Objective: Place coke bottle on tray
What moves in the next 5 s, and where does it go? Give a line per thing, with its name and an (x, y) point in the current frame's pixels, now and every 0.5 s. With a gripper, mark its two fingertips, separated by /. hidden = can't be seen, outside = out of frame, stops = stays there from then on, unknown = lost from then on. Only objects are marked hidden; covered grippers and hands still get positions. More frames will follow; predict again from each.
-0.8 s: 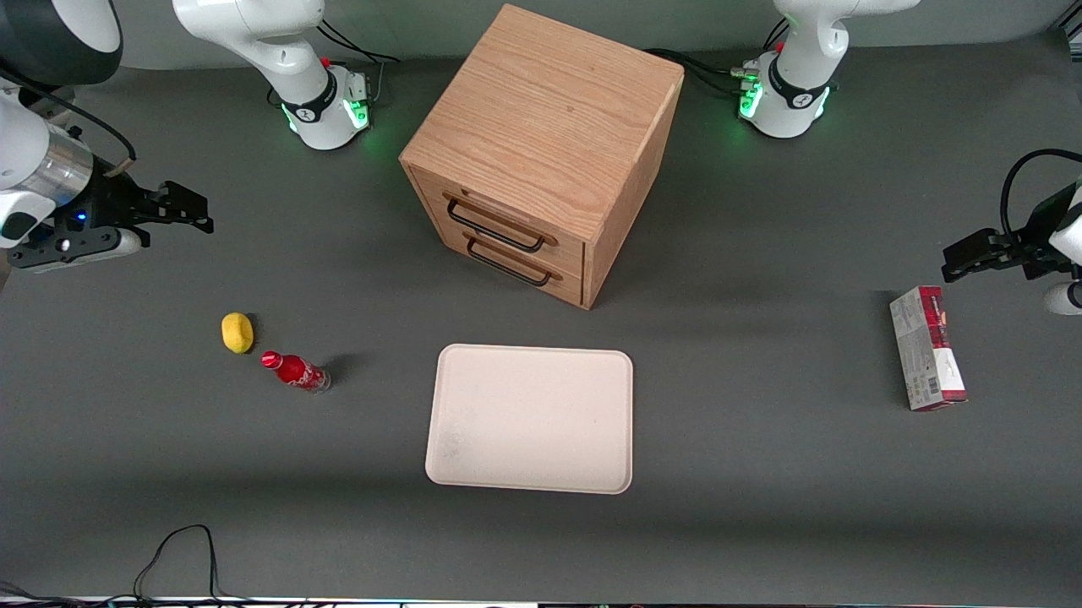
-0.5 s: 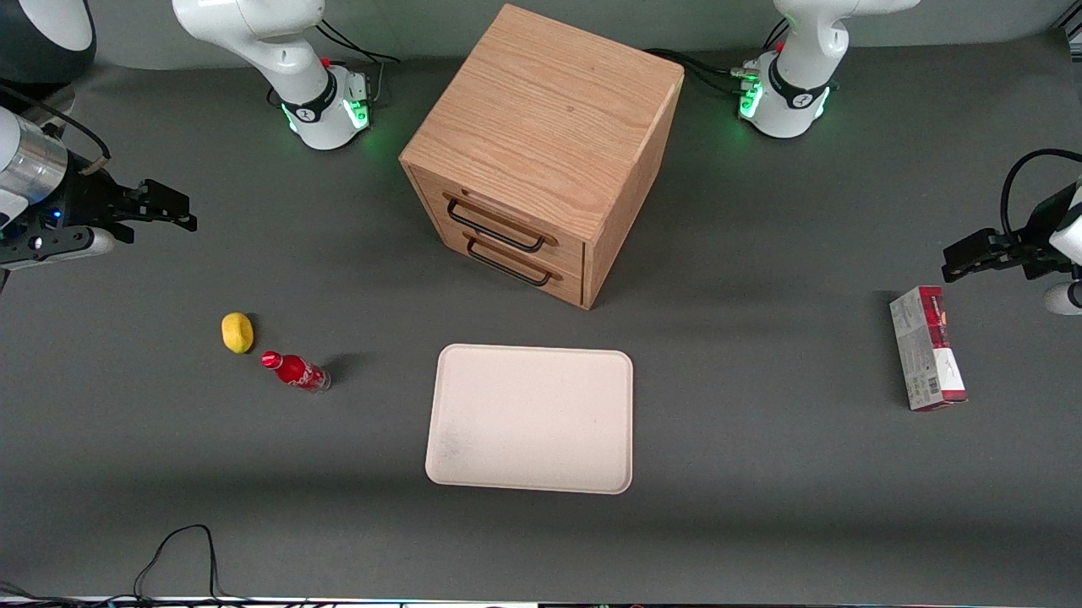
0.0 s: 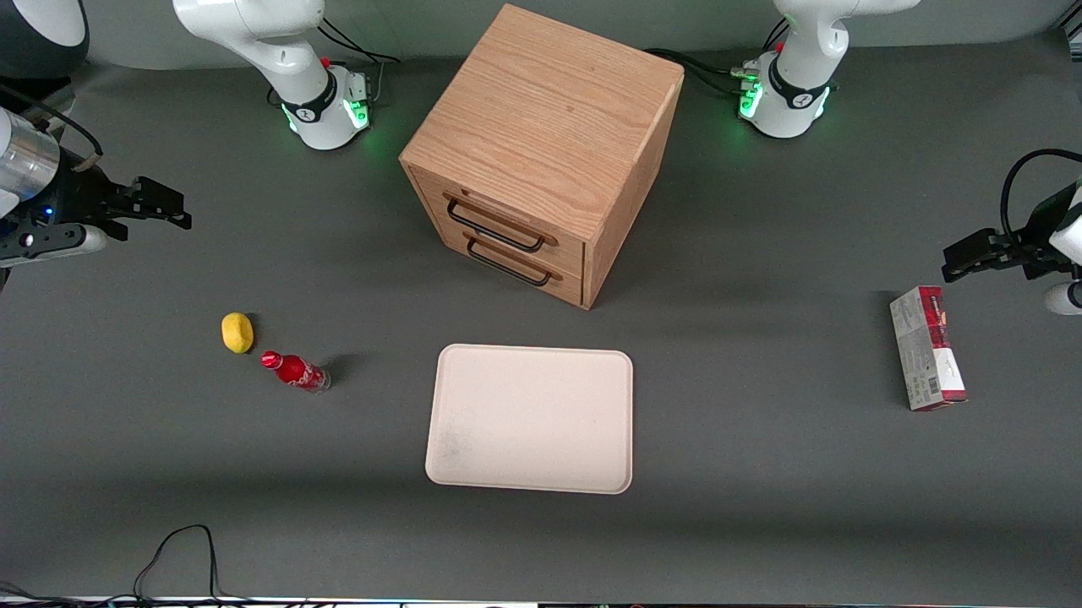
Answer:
red coke bottle: (298, 373) (298, 373) (298, 373) (298, 373) (298, 373) (298, 373) (298, 373) (298, 373) (298, 373) (282, 359) (217, 308)
gripper: (130, 235)/(188, 224) (116, 248)/(177, 236) (147, 325)/(210, 316) (178, 356)/(238, 349) (179, 355)/(239, 348) (220, 359)/(274, 352) (247, 363)/(297, 355) (251, 364)/(300, 356) (264, 364)/(288, 360) (262, 360)/(278, 358) (159, 291)/(180, 288)

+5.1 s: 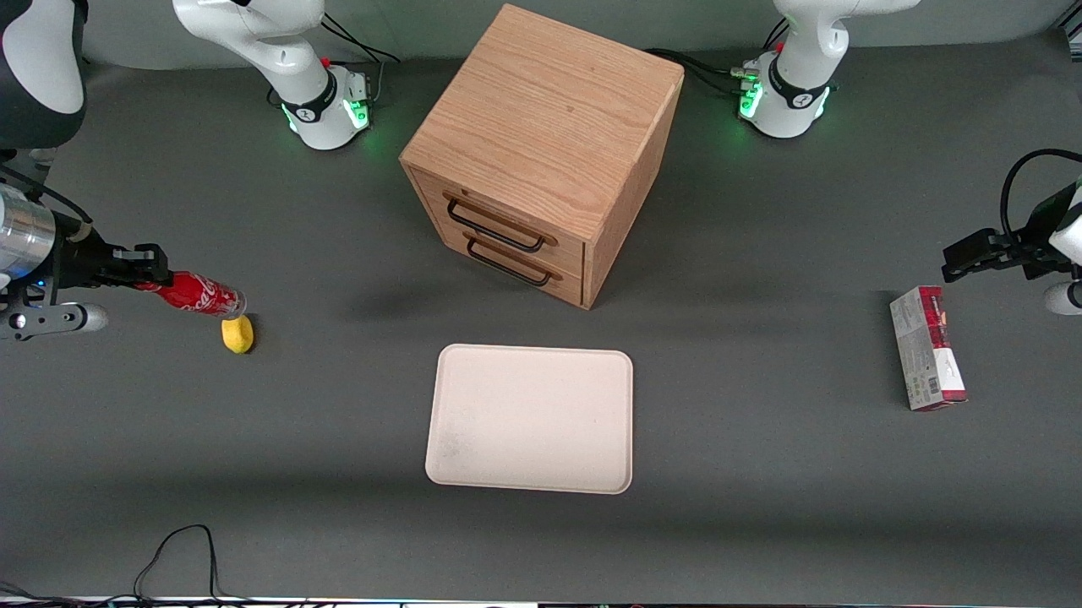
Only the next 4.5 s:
red coke bottle: (198, 294) (204, 308) (319, 375) (402, 411) (426, 432) (442, 447) (446, 451) stops
gripper: (149, 283)/(171, 281) (154, 297)/(175, 295) (276, 365)/(295, 369) (371, 398)/(389, 405) (401, 428)/(417, 436) (417, 432)/(432, 441) (404, 431)/(438, 451) (397, 427)/(442, 453) (390, 424)/(435, 450) (291, 365)/(348, 372)

